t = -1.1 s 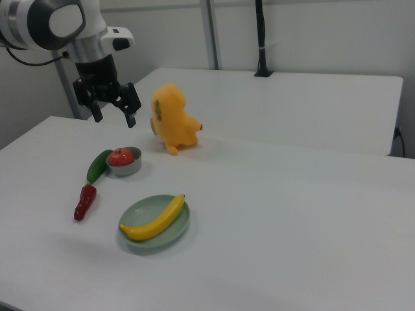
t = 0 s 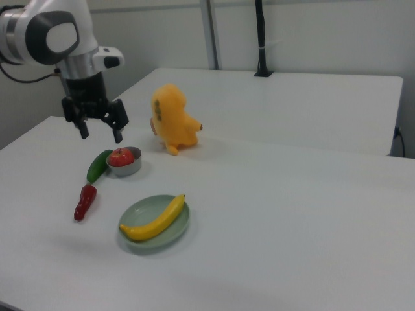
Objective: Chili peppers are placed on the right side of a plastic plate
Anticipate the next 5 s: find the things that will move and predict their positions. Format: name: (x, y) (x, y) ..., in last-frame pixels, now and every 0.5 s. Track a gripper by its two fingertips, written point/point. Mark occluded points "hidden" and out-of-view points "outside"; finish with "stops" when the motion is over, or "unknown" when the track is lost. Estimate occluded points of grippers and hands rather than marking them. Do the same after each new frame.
red chili pepper: (85, 201) (85, 201) (85, 201) (85, 201) (85, 201) (85, 197) (85, 192) (97, 168) (128, 152) (169, 158) (199, 204)
gripper: (118, 142)/(88, 139) (99, 167)/(69, 165) (105, 187)/(76, 185) (99, 197)/(72, 194) (97, 203)/(74, 199) (90, 205)/(81, 203) (91, 200)/(82, 199) (99, 170)/(90, 168) (132, 146)/(122, 145) (177, 162)/(166, 160) (204, 210)/(193, 207)

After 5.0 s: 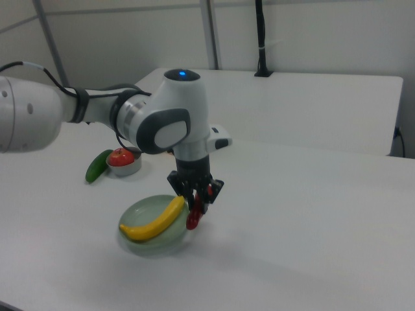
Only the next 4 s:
red chili pepper: (200, 205) (205, 234) stops
gripper: (205, 211)/(194, 209) (209, 242)/(198, 240) (219, 244)/(193, 236) (213, 199)/(185, 187) (174, 144)/(152, 127) (129, 119)/(107, 106) (117, 127)/(90, 120) (132, 124)/(103, 121) (132, 124)/(103, 120)

